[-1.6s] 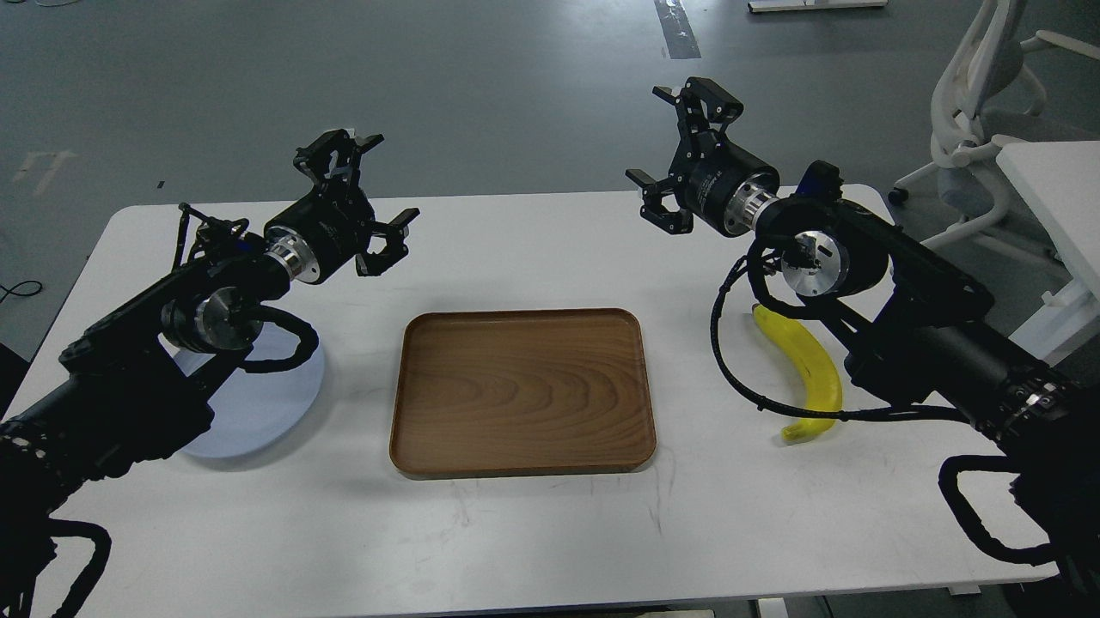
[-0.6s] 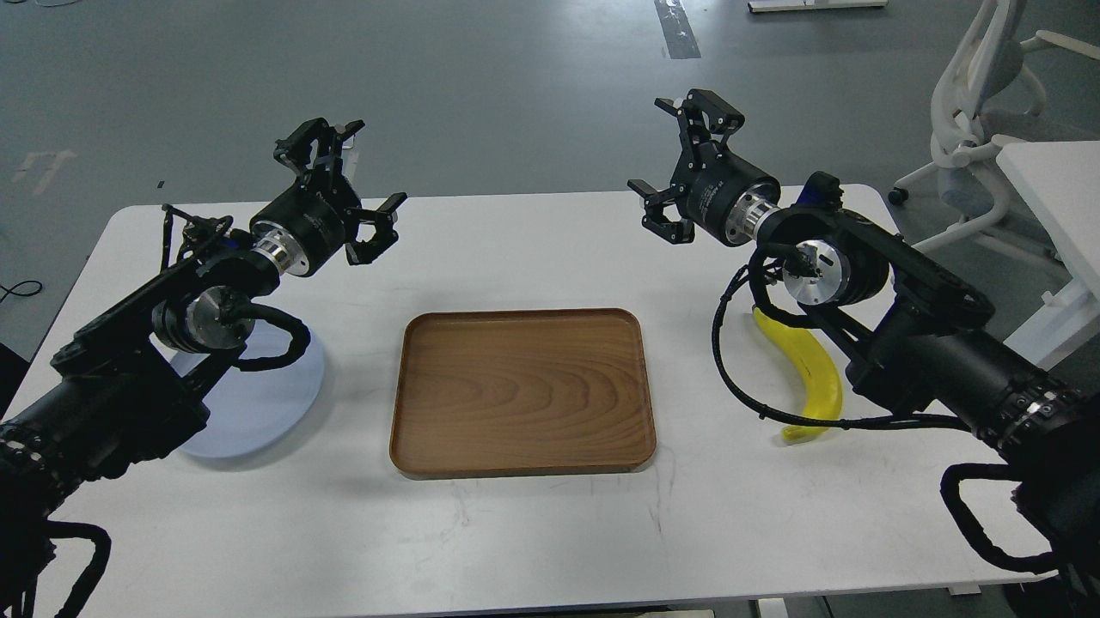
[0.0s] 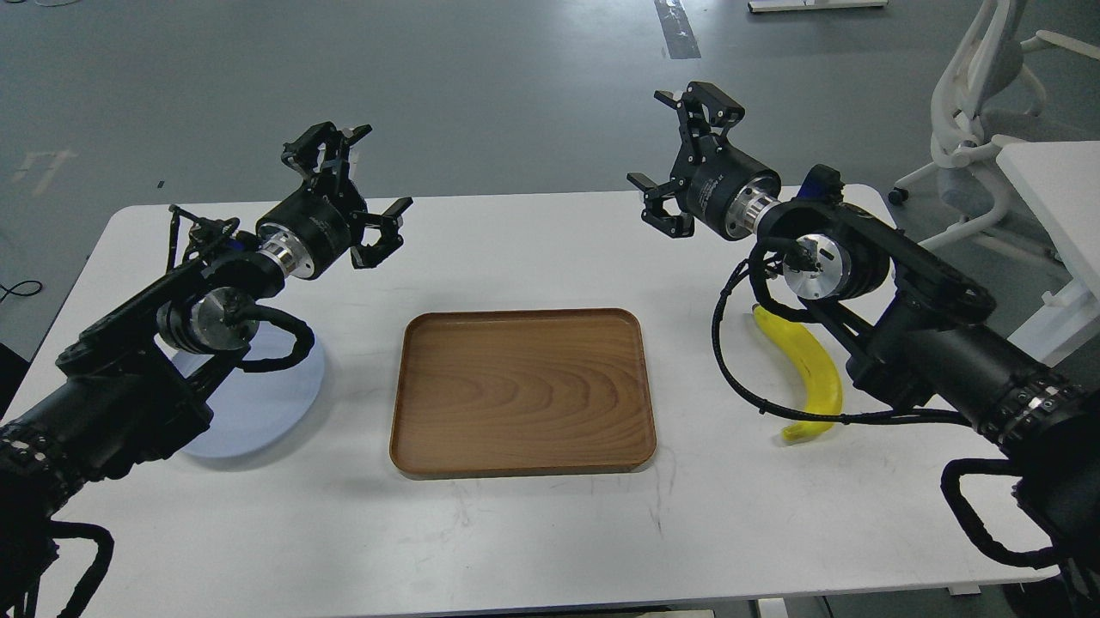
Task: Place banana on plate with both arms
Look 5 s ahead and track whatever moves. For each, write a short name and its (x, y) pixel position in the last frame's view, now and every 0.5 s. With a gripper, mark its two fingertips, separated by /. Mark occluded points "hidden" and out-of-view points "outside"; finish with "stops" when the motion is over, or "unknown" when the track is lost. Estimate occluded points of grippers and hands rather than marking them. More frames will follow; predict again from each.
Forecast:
light blue plate: (241, 386) (241, 386) (241, 386) (241, 386) (241, 386) (241, 386) (241, 386) (242, 387) (250, 384) (342, 296) (488, 348)
robot's left gripper: (360, 123)/(402, 189) (362, 124)/(403, 189) (355, 123)/(397, 188) (342, 84)/(332, 137) (264, 225)/(211, 236) (175, 351)/(111, 359) (182, 383)/(127, 389) (164, 380)/(164, 380) (171, 367)/(171, 367) (275, 257)/(275, 257) (438, 307)/(438, 307)
robot's right gripper: (660, 96)/(632, 171) (660, 96)/(632, 171) (661, 92)/(633, 167) (660, 92)/(633, 168) (663, 92)/(636, 168) (665, 94)/(638, 169) (668, 93)/(642, 168) (678, 95)/(651, 170) (678, 96)/(651, 171) (701, 40)/(670, 121) (719, 27)/(686, 109)

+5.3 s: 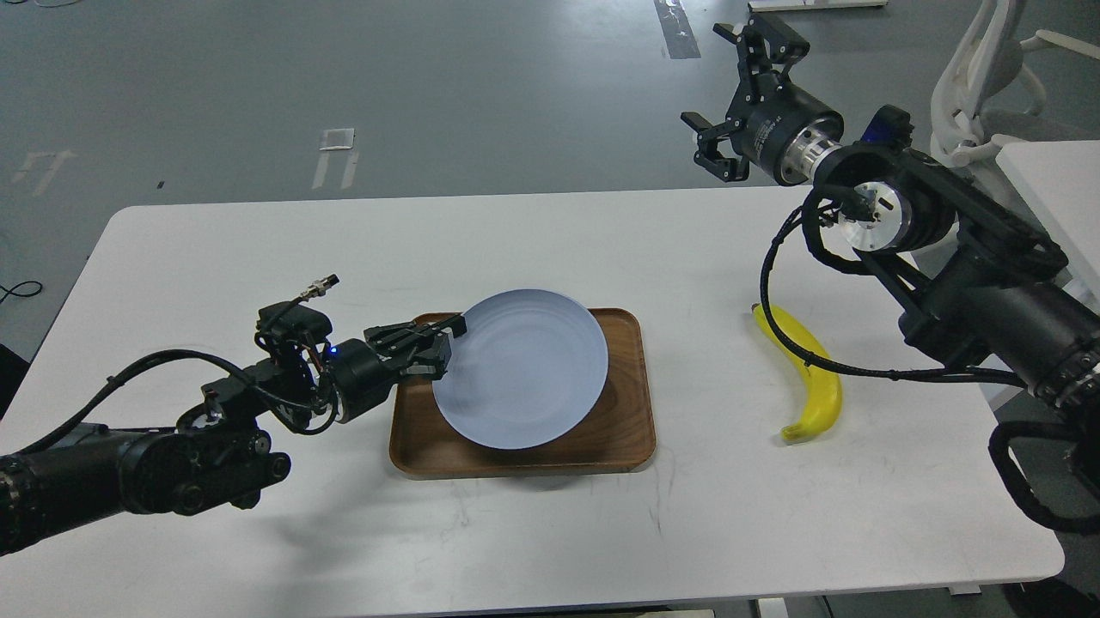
yellow banana: (806, 369) (806, 369) (806, 369) (806, 369) (806, 369) (806, 369) (798, 357) (785, 338) (634, 327) (564, 353) (552, 370)
robot's left gripper: (465, 321)/(465, 321) (474, 327)/(474, 327) (491, 334)/(445, 318) (468, 56)/(448, 110) (417, 69)/(458, 144) (386, 64)/(431, 137) (368, 58)/(415, 131) (367, 58)/(413, 130) (357, 55)/(404, 128) (320, 49)/(368, 122) (319, 47)/(368, 121)
robot's right gripper: (720, 28)/(687, 110) (720, 31)/(687, 113) (720, 31)/(687, 112) (717, 31)/(684, 112) (767, 115)/(784, 176) (808, 310)/(862, 311) (809, 364)/(827, 361) (790, 331)/(796, 330) (633, 310)/(638, 307) (568, 342)/(573, 337) (547, 376)/(586, 335)

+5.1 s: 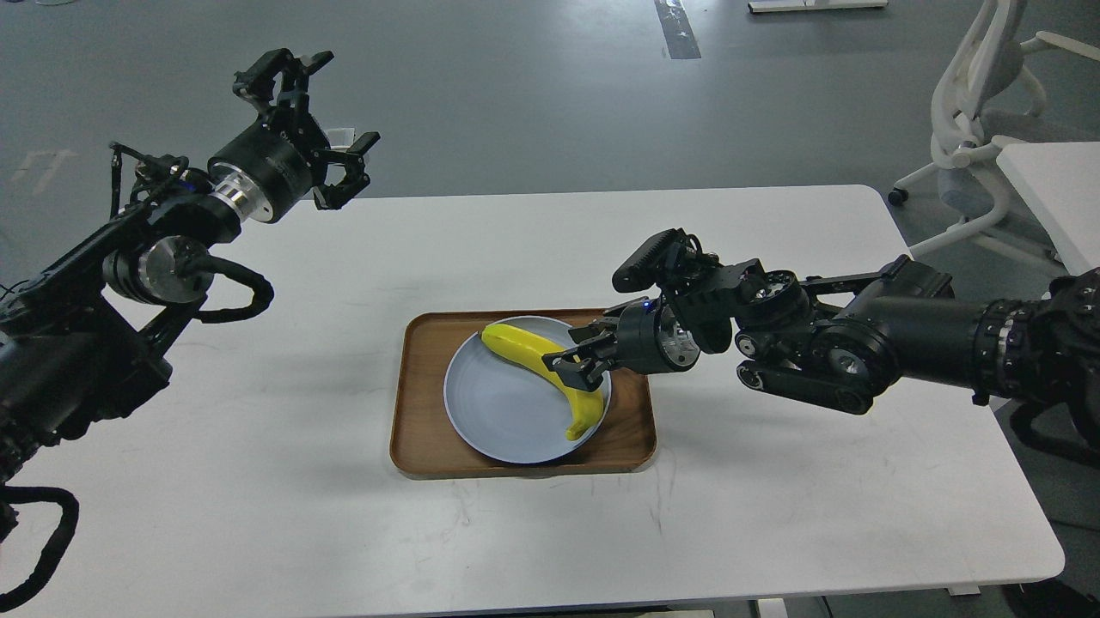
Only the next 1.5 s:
robot's left gripper: (320, 47)/(368, 121) (323, 50)/(371, 124) (348, 84)/(395, 153) (367, 114)/(411, 180)
robot's right gripper: (546, 374)/(586, 333) (506, 202)/(559, 207) (712, 49)/(675, 125) (713, 63)/(676, 138)

